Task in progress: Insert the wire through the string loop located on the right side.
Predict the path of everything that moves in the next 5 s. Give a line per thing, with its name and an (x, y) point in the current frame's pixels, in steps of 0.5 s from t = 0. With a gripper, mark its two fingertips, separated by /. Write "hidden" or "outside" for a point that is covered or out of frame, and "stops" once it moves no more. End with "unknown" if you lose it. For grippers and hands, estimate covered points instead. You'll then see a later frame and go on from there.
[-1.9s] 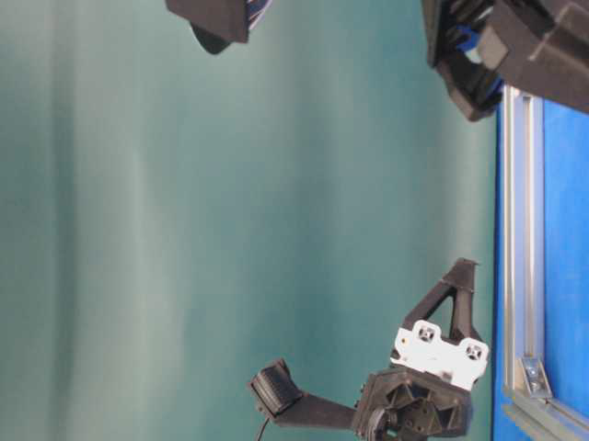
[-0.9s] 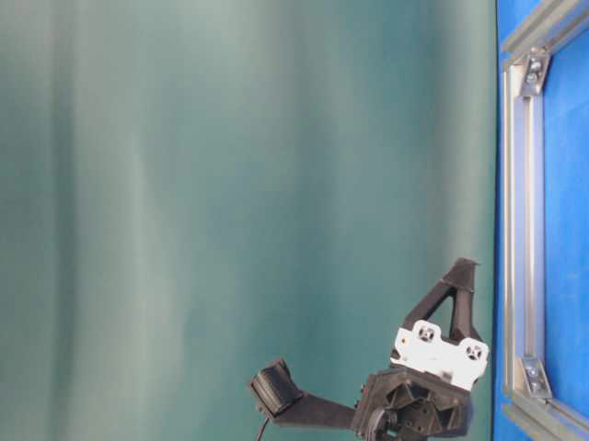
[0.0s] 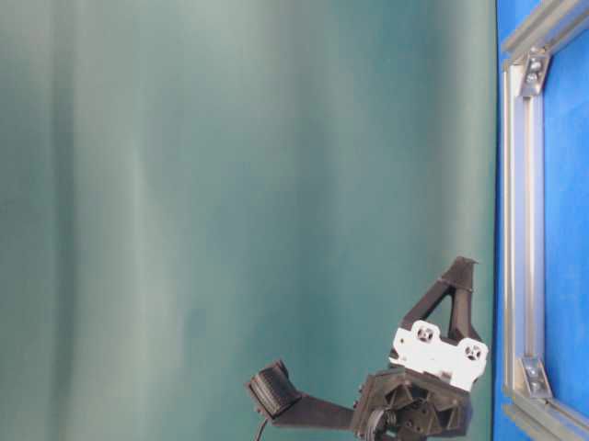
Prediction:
left gripper: (470, 259)/(467, 258) (472, 258)/(469, 257) (472, 258)/(469, 257) (472, 258)/(469, 257) (472, 258)/(469, 257) (472, 258)/(469, 257) (472, 258)/(469, 257) (472, 258)/(469, 257) (472, 258)/(469, 257) (499, 249)/(495, 248) (554, 243)/(548, 242)

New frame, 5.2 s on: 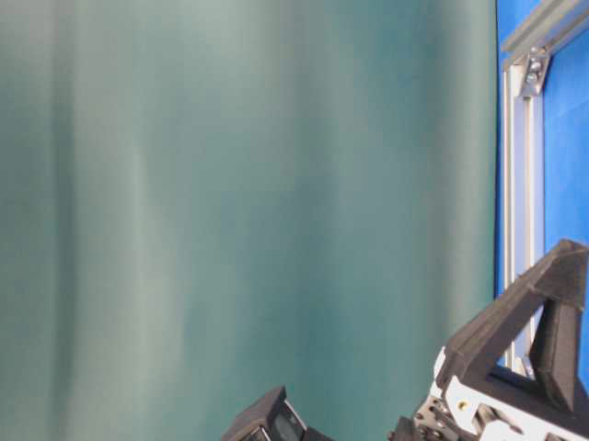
left gripper: (580, 243)/(572, 242) (549, 176)/(542, 175) (504, 30)/(498, 29) (513, 0)/(507, 0) (525, 0)/(514, 0) outside outside outside outside outside outside

